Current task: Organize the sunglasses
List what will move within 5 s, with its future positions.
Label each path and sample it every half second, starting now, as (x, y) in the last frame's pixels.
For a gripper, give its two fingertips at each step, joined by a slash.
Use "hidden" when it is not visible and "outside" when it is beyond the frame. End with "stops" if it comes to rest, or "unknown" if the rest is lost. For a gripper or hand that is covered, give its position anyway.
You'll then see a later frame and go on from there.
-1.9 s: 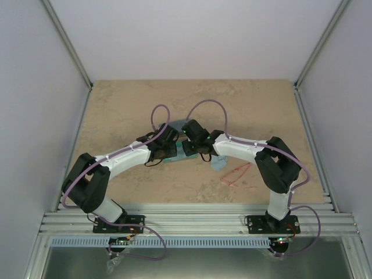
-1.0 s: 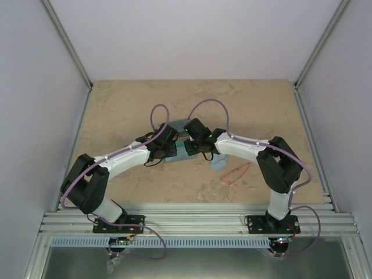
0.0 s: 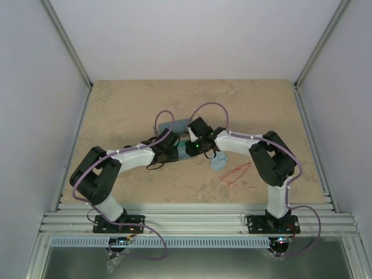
red sunglasses: (237, 176) (237, 176) (237, 176) (237, 176) (237, 176) (237, 176) (236, 176) (236, 176) (224, 148) (206, 132) (199, 132)
robot's left gripper: (169, 155)/(175, 155) (170, 150)/(175, 149) (170, 155)/(173, 154) (166, 154)/(170, 153) (166, 143)/(177, 141) (156, 135)/(175, 133) (157, 136)/(176, 136) (158, 137)/(178, 136) (165, 133)/(183, 135) (186, 126)/(195, 134) (194, 130)/(196, 135)
robot's right gripper: (187, 151)/(190, 150) (187, 149)/(191, 148) (186, 152)/(189, 151) (190, 148)/(193, 147) (201, 135)/(206, 135) (243, 156)/(251, 159) (245, 168)/(251, 171) (245, 169)/(246, 170) (232, 138)/(233, 138) (202, 113)/(202, 112) (191, 123)/(191, 122)

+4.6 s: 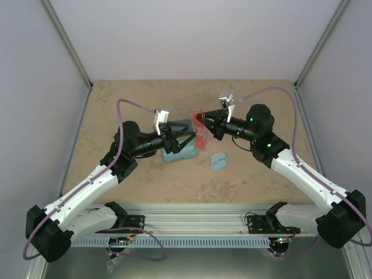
red sunglasses: (200, 130) (198, 133) (197, 136) (196, 138) (194, 136) (191, 133) (193, 132) (192, 132) (192, 134) (190, 131) hidden
robot's left gripper: (189, 126)/(195, 134) (194, 132)/(196, 136) (194, 136)/(195, 140) (195, 140)/(196, 141) (194, 140)/(194, 141) (192, 137)/(192, 138) (194, 138)/(194, 140) (192, 137)/(192, 138) (192, 138)/(192, 139) (194, 137)/(194, 138) (187, 135)/(187, 136)
robot's right gripper: (197, 116)/(198, 116) (191, 123)/(191, 122) (192, 124)/(192, 123) (191, 125)/(191, 124) (191, 131)/(192, 125) (203, 124)/(205, 115) (195, 131)/(198, 121) (202, 117)/(209, 113) (188, 128)/(193, 119) (197, 121)/(204, 113) (230, 122)/(241, 123)

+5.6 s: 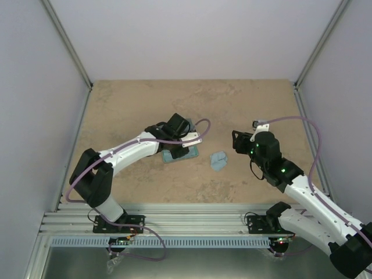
robot's left gripper: (185, 147)/(185, 148) (182, 150)/(183, 150) (181, 154)/(181, 155) (181, 155)/(182, 156) (182, 152)/(183, 156) (181, 146)/(183, 152) (183, 132)/(188, 142) (158, 121)/(180, 127) (167, 123)/(186, 125) (172, 129)/(187, 131) (175, 138)/(188, 140)
robot's right gripper: (234, 132)/(244, 134) (234, 134)/(244, 136) (233, 134)/(244, 136) (232, 135)/(242, 137) (232, 135)/(242, 137) (231, 135)/(242, 137) (226, 138)/(237, 139) (209, 146)/(218, 146) (197, 161)/(206, 161) (193, 161)/(198, 161) (194, 155)/(199, 154)

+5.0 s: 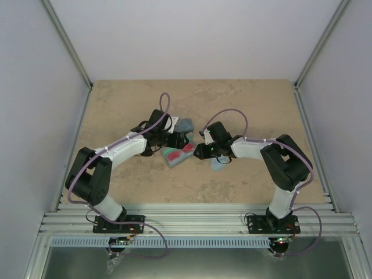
red sunglasses: (180, 152) (183, 155) (186, 157) (187, 157) (188, 158) (187, 158) (189, 158) hidden hidden hidden hidden
grey glasses case with green lining: (179, 151) (182, 154) (185, 156) (186, 157) (187, 157) (187, 157) (188, 158) (189, 159) (189, 159) (189, 159) (192, 158)
robot's left gripper: (175, 139)/(188, 141) (178, 144)/(188, 145) (181, 146)/(189, 147) (182, 148)/(190, 148) (178, 151)/(187, 151) (180, 150)/(183, 150) (184, 151)/(186, 151) (188, 156)/(193, 157) (182, 152)/(199, 156) (180, 158)/(198, 166) (185, 157)/(197, 164)
robot's right gripper: (195, 154)/(200, 153) (195, 152)/(200, 152) (195, 153)/(199, 153) (195, 152)/(200, 153) (198, 155)/(204, 155) (201, 161)/(205, 162) (198, 161)/(200, 161) (198, 160)/(200, 160) (205, 157)/(207, 157) (211, 158)/(214, 158) (213, 156)/(216, 156)

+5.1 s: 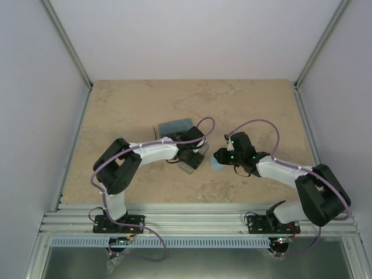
grey glasses case with green lining: (194, 158) (211, 129) (216, 127) (220, 126) hidden hidden hidden (220, 126) stops
robot's left gripper: (188, 154)/(200, 162) (204, 126)/(216, 134) (211, 123)/(224, 125) (213, 126)/(229, 127) (193, 113)/(211, 115) (154, 122)/(173, 119) (148, 127)/(166, 121) (139, 123)/(157, 113) (135, 120)/(153, 110) (133, 122)/(150, 111) (127, 122)/(145, 110)
robot's right gripper: (215, 155)/(218, 155) (227, 148)/(230, 148) (236, 146)/(240, 148) (237, 147)/(241, 148) (226, 145)/(234, 146) (197, 125)/(208, 125) (186, 116)/(199, 114) (185, 117)/(197, 114) (187, 134)/(199, 130) (182, 133)/(197, 127) (168, 137)/(184, 129)

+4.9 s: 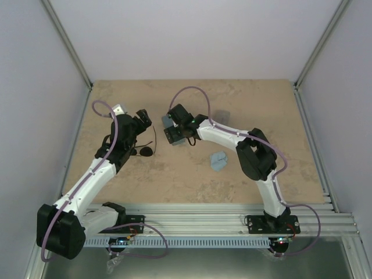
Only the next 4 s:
blue glasses case: (173, 130) (173, 130) (173, 130) (176, 127) (182, 123) (183, 120) (175, 121) (173, 123) (170, 130)
robot's left gripper: (128, 122)/(145, 110) (127, 122)/(144, 111) (127, 122)/(144, 111) (128, 122)/(145, 111) (131, 120)/(148, 110) (156, 119)/(169, 120) (167, 125)/(172, 132) (174, 127)/(175, 136) (176, 128)/(175, 138)
robot's right gripper: (168, 136)/(184, 128) (169, 141)/(184, 133) (169, 141)/(183, 133) (171, 142)/(183, 135) (180, 140)/(193, 134) (182, 135)/(194, 130) (177, 137)/(186, 130) (177, 141)/(182, 134) (179, 149)/(181, 141)

